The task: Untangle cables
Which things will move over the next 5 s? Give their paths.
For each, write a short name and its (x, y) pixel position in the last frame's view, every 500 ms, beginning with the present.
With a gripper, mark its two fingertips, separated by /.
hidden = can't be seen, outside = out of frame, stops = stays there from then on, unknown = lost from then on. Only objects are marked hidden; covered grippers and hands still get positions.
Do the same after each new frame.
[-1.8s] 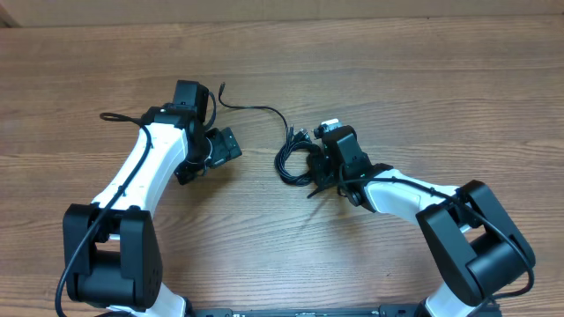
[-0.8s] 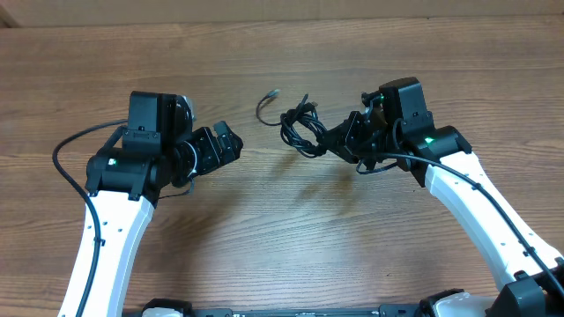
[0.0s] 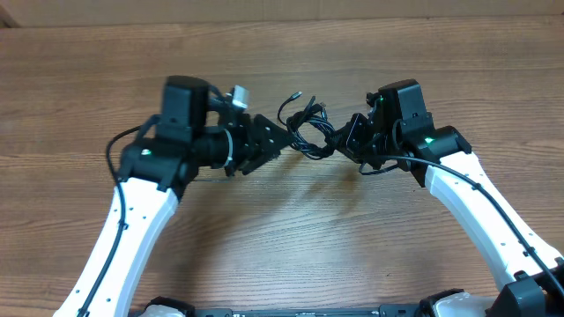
tangled black cable bundle: (310, 131) (310, 135) (313, 138) (310, 141) (301, 139) (297, 140) (288, 134) (283, 132) (298, 149) (312, 166) (304, 145)
robot's left gripper: (280, 150)/(293, 138) (288, 155)/(299, 145) (294, 151)/(294, 151) (291, 143)/(291, 143) (283, 140)/(283, 140) (281, 144)/(281, 144) (284, 137)/(284, 137) (284, 156)/(284, 155) (288, 189)/(288, 189) (294, 178)/(294, 178) (291, 153)/(292, 153)
robot's right gripper: (331, 141)/(331, 141) (331, 141)/(331, 141) (332, 141)/(332, 141) (323, 162)/(334, 165) (309, 169)/(321, 178) (310, 158)/(319, 171) (292, 159)/(303, 171) (309, 153)/(320, 165) (333, 164)/(345, 177) (336, 173)/(357, 185) (329, 160)/(353, 167)

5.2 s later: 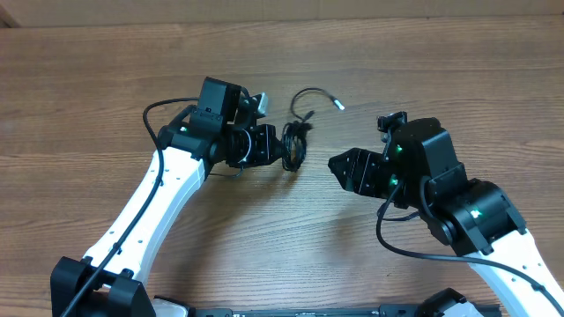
tangled black cable bundle: (297, 141) (303, 158) (288, 174) (287, 178) (289, 177) (288, 178) (289, 178) (290, 180) (284, 164) (282, 153) (287, 151)
robot's left gripper: (284, 151)/(285, 151) (293, 172)/(293, 172) (258, 196)/(258, 196) (261, 197)/(262, 197) (244, 202)/(262, 195) (259, 197)/(278, 182) (278, 217)/(287, 185) (276, 215)/(278, 205) (258, 201)/(258, 201) (255, 172)/(256, 171) (263, 174)/(264, 174)
robot's right gripper: (333, 164)/(357, 169) (338, 171)/(361, 176) (338, 171)/(361, 178) (313, 185)/(333, 194) (306, 182)/(326, 183) (340, 170)/(357, 176) (363, 181)/(384, 185) (364, 183)/(385, 188) (354, 184)/(374, 190) (301, 190)/(319, 196) (279, 184)/(296, 194)

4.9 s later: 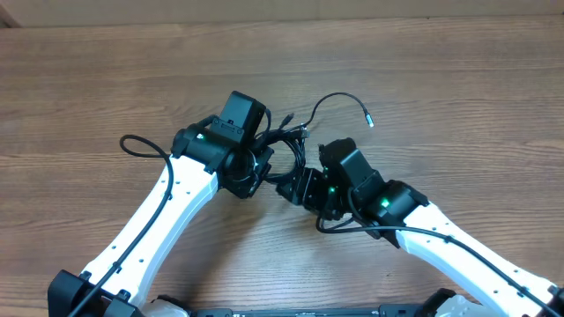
tangled black cable bundle: (286, 151) (289, 151) (294, 147) (301, 151) (311, 147) (295, 141) (293, 132) (293, 128) (299, 116) (304, 104) (310, 96)
robot's left gripper: (263, 174)/(263, 174) (267, 175)/(267, 175) (275, 173)/(275, 173) (292, 185)/(292, 185) (292, 173)/(293, 173) (285, 161)/(285, 161) (286, 150)/(286, 150) (288, 146)/(288, 145) (296, 137)/(296, 137) (310, 130)/(310, 130) (321, 121)/(321, 121)
robot's right gripper: (280, 188)/(299, 198) (280, 182)/(297, 195) (287, 175)/(304, 193) (304, 161)/(321, 179) (312, 162)/(331, 179) (344, 182)/(347, 187) (314, 156)/(318, 170) (300, 149)/(301, 157) (304, 142)/(304, 149) (309, 130)/(309, 142) (318, 129)/(318, 129)

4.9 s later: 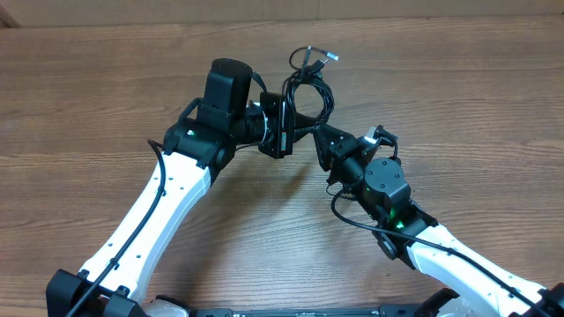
tangled black cable bundle: (308, 95) (318, 102) (320, 113) (290, 142) (274, 171) (276, 174) (282, 162) (287, 149) (295, 155) (300, 155) (310, 154)
robot's left gripper: (319, 124)/(319, 123) (333, 116)/(333, 116) (310, 111)/(310, 111) (281, 160)/(281, 159) (273, 177)/(273, 176) (271, 184)/(271, 184) (272, 187)/(272, 186) (282, 159)/(282, 159) (288, 165)/(288, 164) (293, 165)/(293, 165) (298, 155)/(298, 155)
robot's right gripper: (316, 127)/(316, 127) (331, 137)/(331, 137) (325, 155)/(329, 158) (325, 181)/(334, 190) (311, 186)/(333, 211) (312, 186)/(333, 210) (312, 186)/(328, 215) (290, 196)/(307, 226) (294, 178)/(305, 213) (300, 172)/(308, 210) (297, 177)/(306, 214)

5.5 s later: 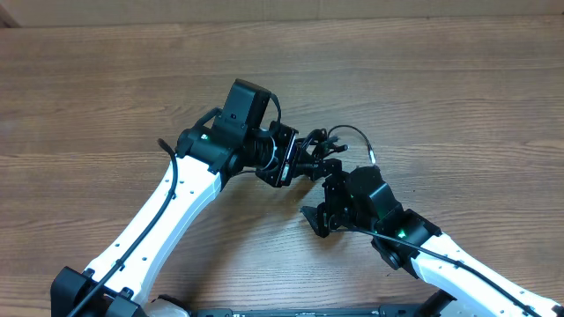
tangled black cable bundle: (321, 152) (316, 158) (296, 151) (288, 157) (288, 166) (289, 171) (293, 173) (298, 175) (297, 185) stops
robot's left gripper: (317, 163)/(317, 162) (318, 134)/(318, 133) (265, 115)/(265, 114) (283, 125)/(283, 125) (266, 159)/(266, 158) (279, 167)/(279, 167) (284, 164)/(284, 164) (281, 134)/(290, 115) (275, 164)/(301, 165) (262, 167)/(285, 167) (271, 178)/(282, 177)
robot's right gripper: (299, 166)/(303, 206) (297, 177)/(311, 208) (317, 180)/(336, 203) (308, 180)/(331, 204) (282, 206)/(312, 192) (278, 186)/(311, 166) (284, 186)/(293, 180) (304, 181)/(304, 181) (305, 186)/(305, 186) stops

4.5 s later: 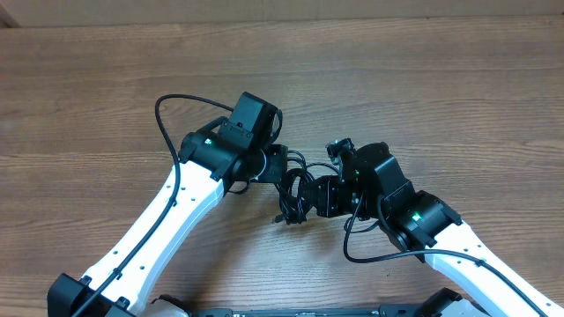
tangled black cable bundle: (295, 189) (295, 188) (292, 187) (287, 185) (282, 182) (292, 179) (304, 183) (304, 183) (304, 185) (305, 185) (302, 181)
robot's left gripper: (262, 167)/(285, 167) (271, 178)/(282, 177) (266, 165)/(266, 165) (233, 144)/(234, 144) (215, 135)/(216, 135) (246, 116)/(247, 116) (219, 147)/(251, 132) (256, 178)/(280, 161) (299, 184)/(303, 181) (282, 158)/(282, 158) (292, 116)/(292, 116)
robot's right gripper: (303, 190)/(303, 190) (303, 189)/(303, 189) (306, 187)/(306, 187) (309, 190)/(309, 190) (305, 195)/(305, 195) (315, 190)/(315, 190) (316, 191)/(316, 191) (315, 192)/(316, 192) (315, 191)/(315, 191) (335, 199)/(335, 199) (340, 195)/(341, 195)

